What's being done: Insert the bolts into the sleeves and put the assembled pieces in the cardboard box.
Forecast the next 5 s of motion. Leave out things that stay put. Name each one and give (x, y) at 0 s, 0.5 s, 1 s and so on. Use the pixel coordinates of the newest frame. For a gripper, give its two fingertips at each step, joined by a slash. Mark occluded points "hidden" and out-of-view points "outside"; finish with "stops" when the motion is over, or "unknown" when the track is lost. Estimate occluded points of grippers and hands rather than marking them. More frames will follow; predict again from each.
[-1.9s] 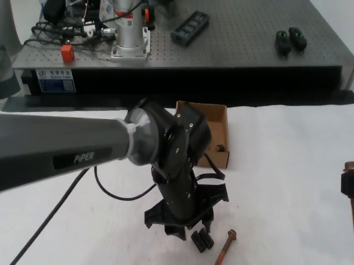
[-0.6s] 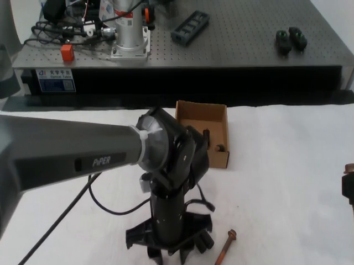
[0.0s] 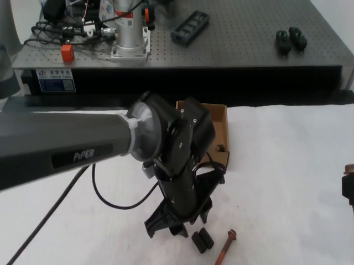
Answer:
black sleeve: (200, 242) (200, 242) (194, 248) (196, 238) (204, 217) (212, 195) (215, 192) (216, 193) (202, 167) (197, 122) (198, 132)
black sleeve: (207, 239) (207, 239) (211, 235) stops
copper-colored bolt: (352, 199) (351, 192) (351, 192) (330, 171) (295, 136) (259, 101) (237, 115) (218, 140) (202, 165) (198, 127) (198, 135)
left gripper: (186, 237)/(205, 223) (188, 247)/(206, 232) (186, 255)/(200, 244) (194, 247)/(202, 237) (207, 227)/(210, 217) (221, 207)/(219, 198) (224, 203)/(221, 194) (225, 203)/(222, 194) (212, 174)/(206, 165) (201, 125)/(194, 120) (196, 136)/(200, 135)
right gripper: (343, 187)/(350, 183) (341, 177)/(348, 174) (341, 177)/(348, 174) (321, 155)/(326, 154) (286, 118)/(289, 121) (252, 80)/(251, 87) (229, 94)/(229, 97) (210, 121)/(211, 117) (220, 116)/(228, 111) (305, 171)/(314, 167) (337, 213)/(344, 209)

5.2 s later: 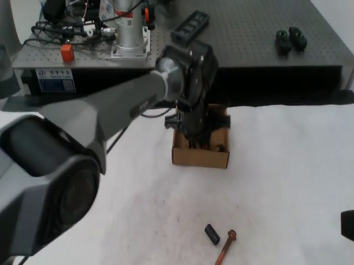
black sleeve: (198, 140) (189, 141) hidden hidden (187, 142) (187, 142) (187, 142) (187, 142) (187, 142) hidden hidden
copper-colored bolt: (198, 142) (189, 143) hidden hidden (187, 144) (187, 144) (187, 144) (187, 144) (187, 144) hidden hidden
copper-colored bolt: (226, 248) (226, 248) (226, 248) (226, 248) (226, 248) (215, 245) (183, 234) (151, 223) (131, 215) (146, 198) (181, 169)
assembled bolt and sleeve: (192, 141) (183, 141) hidden hidden (180, 141) (180, 141) (180, 141) (180, 141) (180, 141) hidden hidden
left gripper: (194, 145)/(203, 145) (185, 145)/(210, 145) (200, 178)/(226, 195) (211, 213)/(237, 241) (214, 238)/(238, 260) (211, 240)/(227, 254) (184, 228)/(189, 235) (157, 215)/(151, 215) (140, 206)/(129, 203) (156, 187)/(144, 184) (191, 157)/(179, 155)
right gripper: (342, 224)/(349, 220) (342, 227)/(350, 223) (348, 229)/(352, 225) (352, 230)/(353, 226) outside outside outside (217, 239)/(241, 241) (212, 238)/(229, 236) (219, 233)/(229, 227) (240, 225)/(246, 217)

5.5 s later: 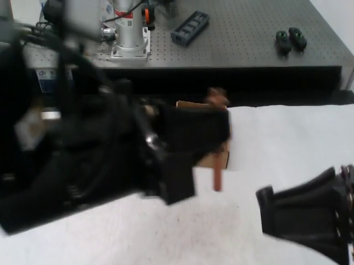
black sleeve: (267, 205) (258, 193) (248, 181) (247, 180) (246, 156) (251, 111) (213, 77) (196, 108) (200, 142) (201, 149) (201, 149)
copper-colored bolt: (217, 139) (227, 129) (236, 118) (238, 102) (240, 106) (252, 121) (213, 86) (197, 115) (199, 143) (201, 149) (201, 149)
left gripper: (229, 126)/(217, 124) (238, 112)/(226, 112) (248, 99)/(235, 99) (249, 84)/(237, 86) (252, 88)/(240, 89) (269, 80)/(237, 89) (147, 143)/(120, 139) (90, 197)/(53, 195) (74, 232)/(38, 228) (66, 234)/(32, 230) outside
right gripper: (262, 216)/(265, 206) (253, 206)/(256, 196) (244, 196)/(247, 186) (242, 193)/(245, 184) (240, 171)/(243, 161) (243, 119)/(246, 110) (205, 78)/(215, 76) (192, 110)/(201, 107) (192, 131)/(208, 133) (210, 93)/(227, 93) (235, 133)/(252, 132)

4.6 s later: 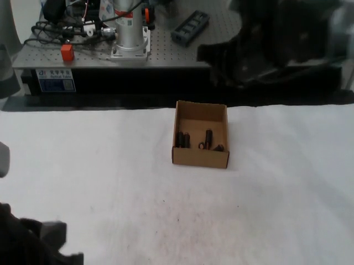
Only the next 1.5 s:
right gripper: (215, 83)/(232, 82) (240, 145)/(258, 144) (266, 207)/(284, 206) (286, 257)/(304, 256)

